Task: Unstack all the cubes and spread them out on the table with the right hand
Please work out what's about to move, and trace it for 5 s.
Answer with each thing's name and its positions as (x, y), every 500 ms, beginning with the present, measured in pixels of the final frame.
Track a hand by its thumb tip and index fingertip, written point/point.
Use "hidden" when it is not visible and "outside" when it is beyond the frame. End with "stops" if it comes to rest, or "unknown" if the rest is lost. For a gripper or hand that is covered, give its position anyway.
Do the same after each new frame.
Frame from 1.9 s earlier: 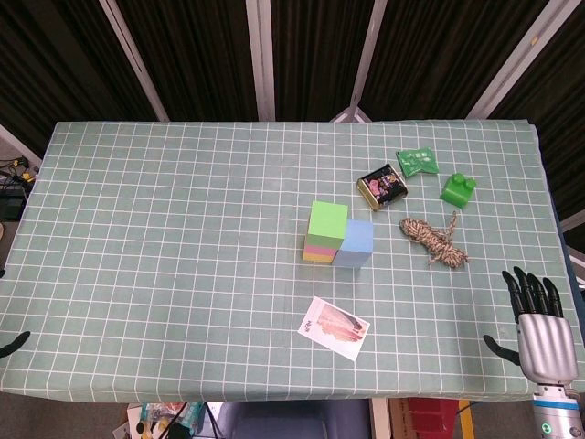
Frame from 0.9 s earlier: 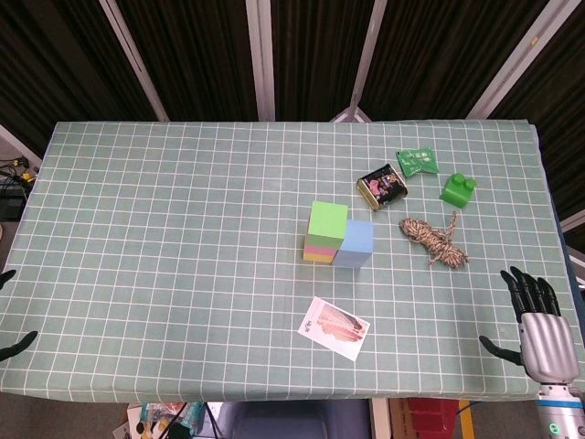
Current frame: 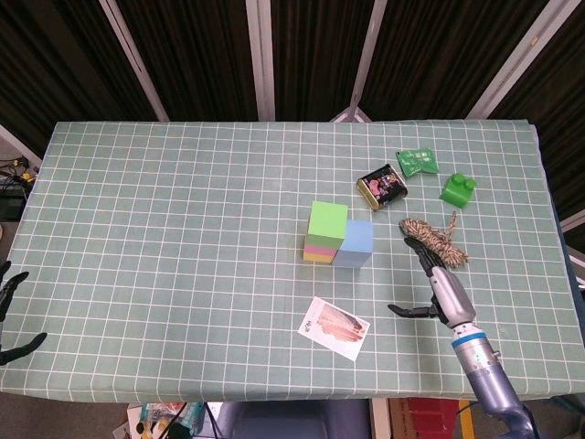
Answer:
blue cube: (355, 241) (355, 241) (355, 241) (355, 243) (378, 235) (431, 247) (434, 290) stops
right robot hand: (388, 306)/(405, 239) (367, 283)/(385, 219) (351, 267)/(368, 206) (343, 258)/(354, 213) (363, 247)/(374, 209) (416, 260)/(429, 222) (421, 304)/(430, 265) (421, 308)/(432, 250) (382, 288)/(396, 227) (351, 272)/(367, 214) (347, 266)/(362, 214)

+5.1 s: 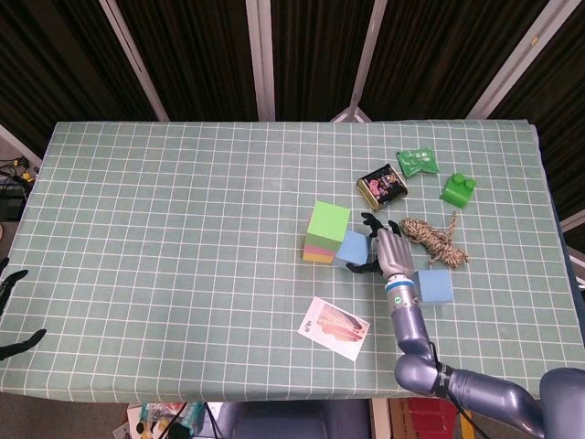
blue cube: (352, 251) (366, 231) (401, 211) (424, 203) (430, 200) stops
left robot hand: (46, 330)/(27, 271) (46, 330)/(27, 271) (43, 330)/(24, 271) (42, 329)/(21, 271) (43, 328)/(22, 270) (41, 330)/(21, 271) (38, 330)/(16, 272) (32, 329)/(7, 270) (29, 327)/(3, 269) (30, 327)/(5, 270) (33, 327)/(9, 271)
right robot hand: (347, 265)/(362, 214) (359, 245)/(377, 214) (393, 223)/(414, 193) (413, 218)/(437, 185) (412, 225)/(440, 172) (405, 270)/(418, 206) (381, 280)/(394, 214) (353, 266)/(368, 201) (322, 262)/(335, 197) (312, 252)/(325, 189) (319, 236)/(332, 187)

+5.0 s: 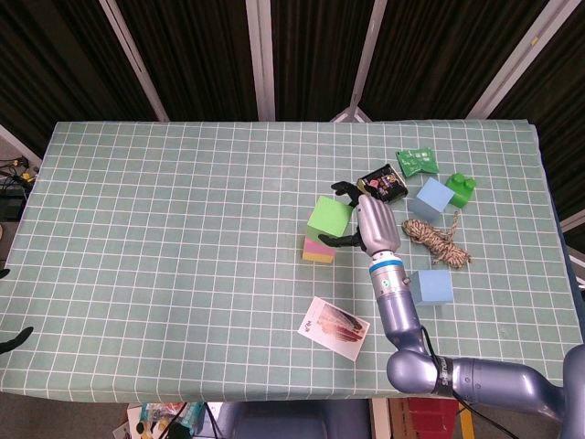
green cube: (329, 220) (334, 211) (331, 187) (323, 179) (334, 183) (334, 198) stops
pink cube: (322, 234) (322, 234) (322, 234) (322, 234) (322, 234) (322, 234) (322, 234) (322, 234) (321, 234) (328, 239) (351, 295)
right robot hand: (319, 236)/(332, 187) (323, 227)/(336, 182) (318, 202)/(334, 162) (312, 194)/(327, 157) (312, 200)/(331, 147) (315, 226)/(328, 162) (321, 252)/(329, 187) (316, 250)/(325, 189) (313, 247)/(323, 192) (320, 254)/(331, 198) (345, 314)/(346, 257)

